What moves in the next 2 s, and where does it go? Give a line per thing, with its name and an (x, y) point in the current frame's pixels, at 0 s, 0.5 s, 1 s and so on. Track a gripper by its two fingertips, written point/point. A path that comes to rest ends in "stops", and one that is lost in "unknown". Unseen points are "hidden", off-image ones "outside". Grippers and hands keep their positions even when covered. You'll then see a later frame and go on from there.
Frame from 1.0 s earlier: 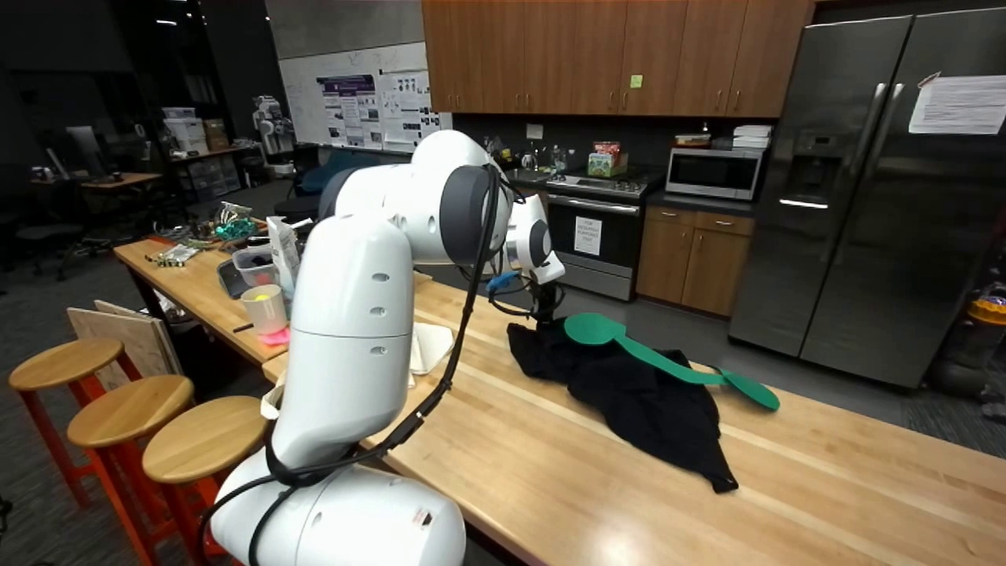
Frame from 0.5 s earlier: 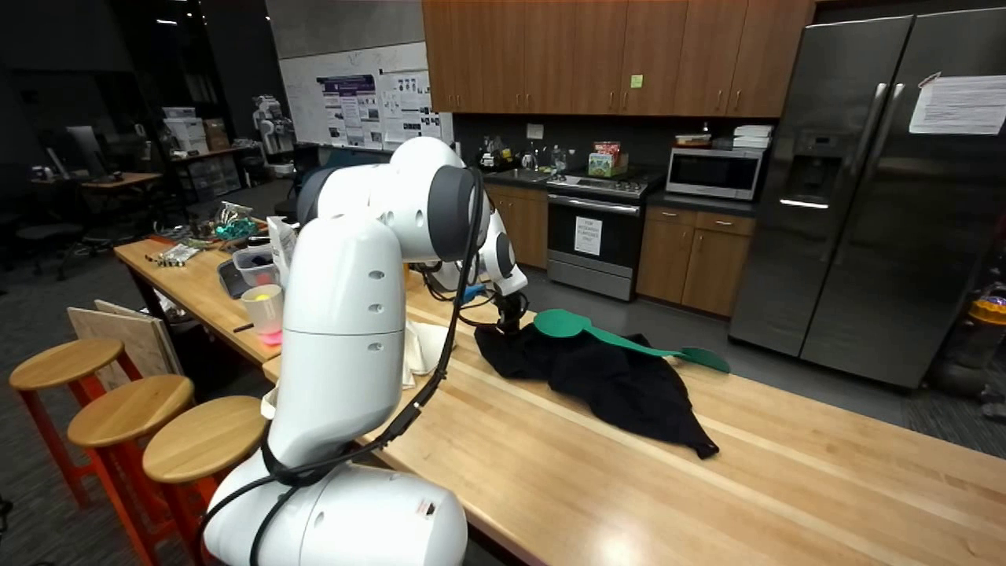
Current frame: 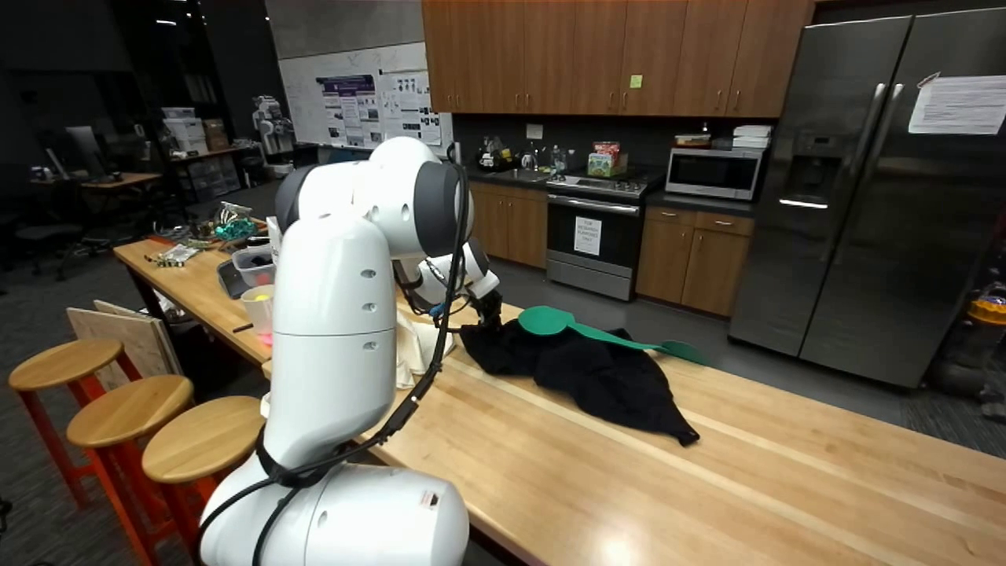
black cloth: (578, 371) (510, 348) (454, 329) (439, 323) (439, 324)
large green spoon: (600, 333) (529, 314) (470, 298) (456, 293) (449, 295)
white cloth bag: (362, 360) (334, 353) (312, 350) (297, 358) hidden
gripper: (502, 333)/(502, 332) (437, 301)/(437, 299) (388, 276)/(388, 274) (378, 256)/(377, 252) (380, 252)/(378, 242)

